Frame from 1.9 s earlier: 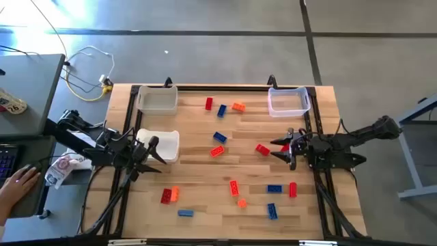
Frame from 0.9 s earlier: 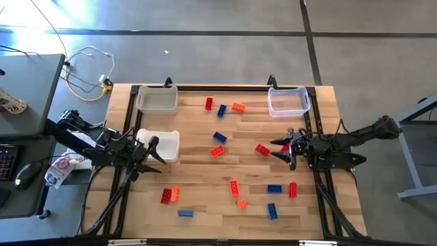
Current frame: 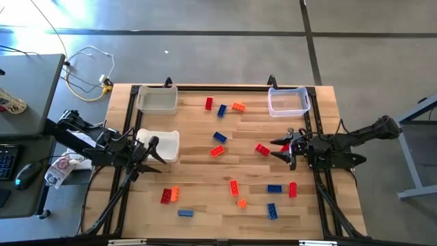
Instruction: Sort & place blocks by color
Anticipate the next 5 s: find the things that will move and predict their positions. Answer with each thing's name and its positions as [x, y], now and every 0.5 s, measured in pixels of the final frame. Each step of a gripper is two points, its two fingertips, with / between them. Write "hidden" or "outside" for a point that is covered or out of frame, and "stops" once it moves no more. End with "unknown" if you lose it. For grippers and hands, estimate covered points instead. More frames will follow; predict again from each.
robot's left gripper: [166, 165]/[162, 173] [166, 165]/[162, 173] [167, 165]/[162, 172] [167, 163]/[164, 170] [169, 157]/[167, 164] [170, 155]/[168, 162] [170, 151]/[169, 158] stops
robot's right gripper: [270, 153]/[270, 143] [270, 153]/[270, 143] [270, 153]/[270, 143] [270, 153]/[270, 143] [270, 152]/[270, 143] [274, 138]/[275, 128] [274, 128]/[278, 119] [265, 139]/[271, 131] [262, 146]/[268, 139] [259, 151]/[264, 144] [260, 153]/[265, 147]

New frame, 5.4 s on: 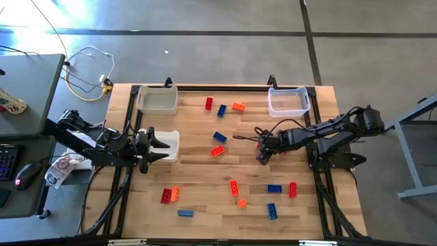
red brick: [263, 149] [261, 141] [267, 117] [276, 97] [283, 90] [283, 94] [280, 100] [280, 102] stops
robot's right gripper: [261, 151]/[264, 148] [259, 143]/[262, 140] [261, 121]/[265, 118] [272, 96]/[277, 94] [281, 89]/[285, 87] [281, 95]/[285, 94] [280, 99]/[285, 99] [279, 98]/[287, 98] [277, 95]/[285, 94] [269, 99]/[276, 96] [265, 106]/[271, 102]

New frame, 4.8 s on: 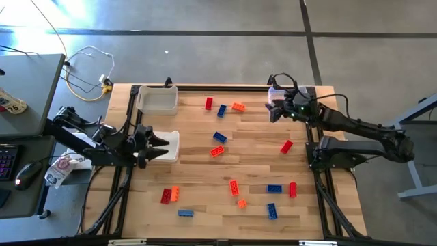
robot's left gripper: [170, 145]/[169, 152] [172, 154]/[173, 160] [173, 177]/[176, 183] [169, 184]/[175, 190] [170, 183]/[177, 188] [170, 184]/[177, 190] [170, 184]/[177, 189] [171, 188]/[178, 193] [173, 189]/[178, 194] [176, 190]/[178, 192] [180, 178]/[182, 181]
robot's right gripper: [265, 105]/[272, 101] [264, 108]/[271, 104] [265, 110]/[272, 106] [266, 110]/[272, 105] [266, 111]/[273, 106] [266, 111]/[273, 107] [266, 111]/[273, 107] [266, 111]/[273, 107] [267, 112]/[273, 107] [267, 112]/[273, 107] [263, 116]/[269, 111]

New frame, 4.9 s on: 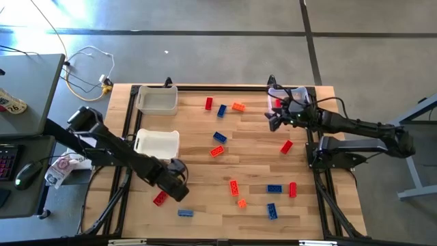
orange brick: hidden [169, 151] hidden [160, 148] [158, 150] [163, 152] stops
robot's left gripper: [179, 182]/[181, 184] [178, 158]/[180, 161] [164, 141]/[166, 144] [163, 140]/[165, 143] [162, 141]/[165, 145] [161, 142]/[166, 148] [164, 142]/[168, 148] [167, 141]/[171, 147] [167, 141]/[171, 147] [169, 141]/[173, 147] [175, 140]/[179, 147]
robot's right gripper: [264, 114]/[271, 110] [259, 127]/[264, 121] [256, 146]/[260, 139] [257, 164]/[259, 155] [262, 178]/[262, 168] [268, 184]/[267, 173] [271, 190]/[271, 179] [273, 194]/[273, 184] [275, 194]/[276, 184] [275, 193]/[276, 188] [262, 189]/[264, 184]

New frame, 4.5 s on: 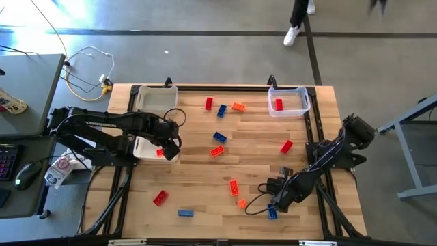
blue brick: hidden hidden hidden [237, 170] [230, 168] [223, 167] [216, 165] [212, 159] [210, 154] stops
robot's left gripper: [169, 141]/[173, 147] [175, 140]/[179, 147] [183, 142]/[184, 150] [190, 147]/[189, 156] [196, 152]/[194, 160] [198, 156]/[194, 164] [204, 151]/[200, 163] [209, 150]/[205, 163] [211, 150]/[207, 163] [213, 149]/[210, 161] [212, 156]/[210, 161]
robot's right gripper: [275, 193]/[276, 188] [262, 189]/[264, 184] [249, 180]/[250, 175] [240, 175]/[240, 169] [232, 171]/[231, 166] [224, 173]/[223, 168] [218, 170]/[217, 165] [214, 165]/[213, 159] [212, 160]/[211, 154] stops

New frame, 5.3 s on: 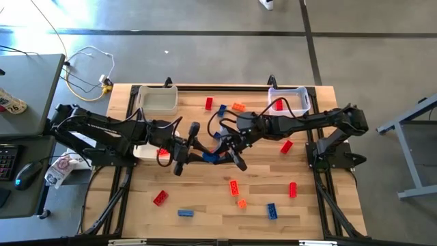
blue brick: [210, 157] [208, 150] [203, 139] [189, 113] hidden hidden hidden hidden hidden hidden hidden
robot's left gripper: [211, 156]/[210, 160] [210, 154]/[209, 158] [203, 136]/[203, 139] [190, 111]/[190, 115] [176, 99]/[177, 102] [165, 93]/[168, 95] [163, 95]/[166, 97] [162, 94]/[168, 98] [164, 91]/[170, 96] [173, 98]/[178, 104] [177, 103]/[181, 110]
robot's right gripper: [213, 161]/[211, 155] [212, 158]/[210, 151] [213, 147]/[212, 140] [222, 125]/[223, 117] [228, 109]/[230, 101] [234, 95]/[237, 88] [238, 91]/[240, 84] [242, 91]/[245, 84] [243, 95]/[246, 87] [239, 105]/[241, 98] [239, 111]/[241, 104]

